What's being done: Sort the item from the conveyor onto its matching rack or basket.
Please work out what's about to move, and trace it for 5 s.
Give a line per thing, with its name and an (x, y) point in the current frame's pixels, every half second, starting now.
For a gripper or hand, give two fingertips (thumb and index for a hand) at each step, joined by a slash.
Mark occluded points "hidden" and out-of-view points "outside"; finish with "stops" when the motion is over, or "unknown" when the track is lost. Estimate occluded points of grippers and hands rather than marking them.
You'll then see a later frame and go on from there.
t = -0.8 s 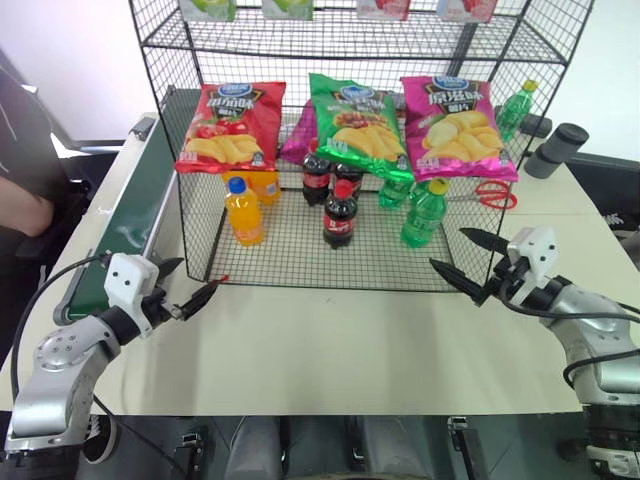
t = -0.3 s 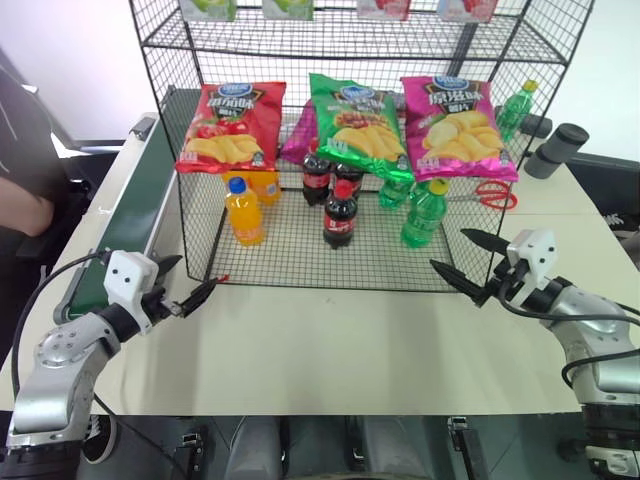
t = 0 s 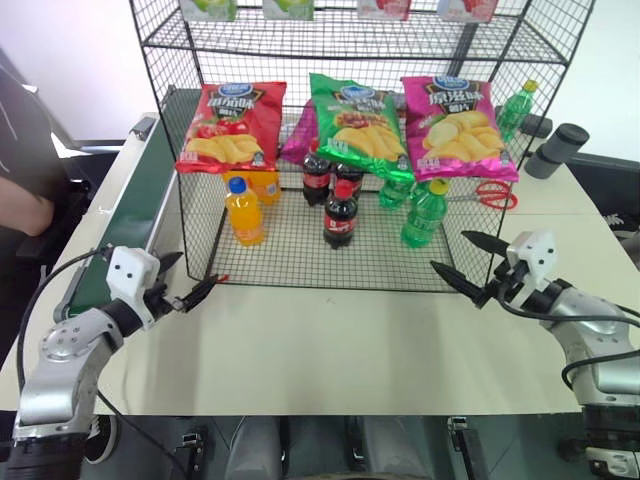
cola bottle with red cap: (340, 215) (340, 215) (340, 215) (340, 215) (294, 237) (138, 127) (120, 69) (162, 92) (154, 106) (142, 125) (130, 149)
left gripper: (183, 252)/(218, 275) (186, 253)/(222, 274) (187, 257)/(223, 278) (187, 255)/(224, 275) (186, 250)/(223, 270) (184, 252)/(221, 271) (141, 247)/(183, 259) (100, 240)/(147, 243) (88, 240)/(137, 240) (84, 244)/(135, 242) (78, 247)/(129, 241)
right gripper: (461, 232)/(430, 261) (460, 233)/(429, 262) (458, 236)/(428, 265) (456, 236)/(427, 265) (455, 231)/(424, 260) (452, 230)/(421, 259) (436, 225)/(406, 256) (389, 227)/(363, 262) (365, 230)/(341, 267) (363, 231)/(339, 267) (359, 230)/(335, 268)
human hand: outside outside (312, 183)/(331, 189) (329, 184)/(347, 187) (279, 186)/(304, 194) (108, 76)/(138, 85) (93, 30)/(116, 33) (83, 21)/(82, 35) outside outside outside

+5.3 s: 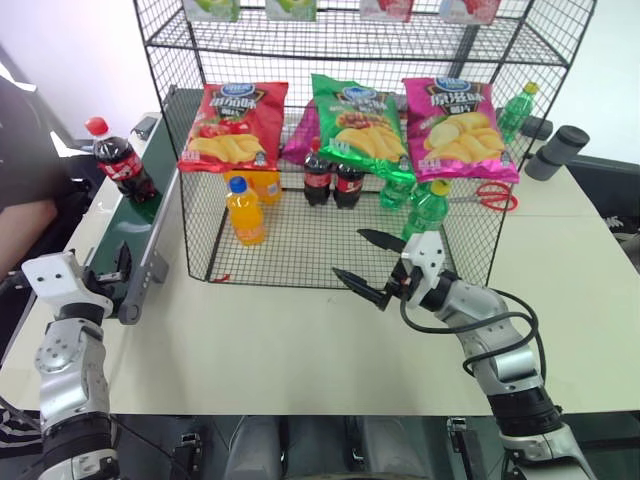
cola bottle with red cap: (123, 164) (106, 191) (124, 207) (168, 214) (211, 221) (300, 247) (326, 258) (333, 251) (340, 235) (342, 223) (336, 215)
left gripper: (74, 249)/(125, 241) (74, 250)/(125, 243) (104, 247)/(153, 245) (155, 241)/(200, 247) (206, 236)/(248, 250) (293, 251)/(316, 282) (320, 257)/(337, 295) (299, 256)/(321, 291) (259, 251)/(288, 282) (237, 246)/(271, 275) (240, 241)/(274, 270)
right gripper: (356, 230)/(332, 268) (344, 237)/(322, 279) (342, 238)/(320, 280) (342, 236)/(321, 277) (342, 234)/(322, 275) (338, 235)/(318, 275) (337, 240)/(317, 276) (342, 235)/(321, 265) (351, 222)/(328, 246) (354, 213)/(328, 231) (348, 206)/(320, 220)

